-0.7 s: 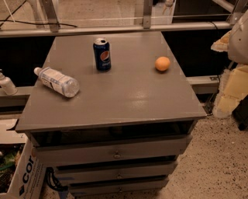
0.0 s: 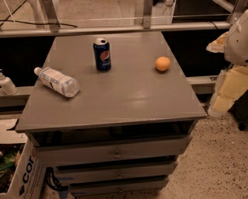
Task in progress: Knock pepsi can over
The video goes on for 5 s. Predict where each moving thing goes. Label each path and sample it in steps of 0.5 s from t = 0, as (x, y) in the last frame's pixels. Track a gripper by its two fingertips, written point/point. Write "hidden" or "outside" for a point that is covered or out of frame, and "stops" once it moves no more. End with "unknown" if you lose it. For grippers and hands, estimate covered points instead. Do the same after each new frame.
robot gripper with yellow fingers: (214, 113)/(208, 48) (183, 105)/(181, 48) (158, 96)/(159, 45) (141, 88)/(146, 43) (136, 84)/(144, 40) (130, 80)/(141, 38) (120, 75)/(133, 37) (109, 72)/(122, 38) (100, 71)/(111, 42) (95, 69)/(103, 45) (96, 64)/(101, 46)

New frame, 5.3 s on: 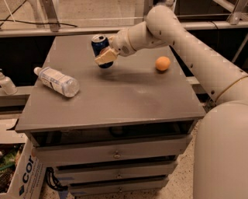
blue Pepsi can: (102, 51) (106, 52) (110, 52) (117, 57) (121, 63) (122, 64) stops
robot gripper with yellow fingers: (97, 61)/(100, 47) (103, 63)/(105, 49) (110, 65)/(110, 51) (118, 69)/(118, 56) (124, 73)/(123, 59) (125, 75)/(124, 61) (126, 78)/(123, 60) (127, 80)/(122, 55) (130, 81)/(120, 49) (140, 77)/(127, 43) (150, 70)/(140, 33)

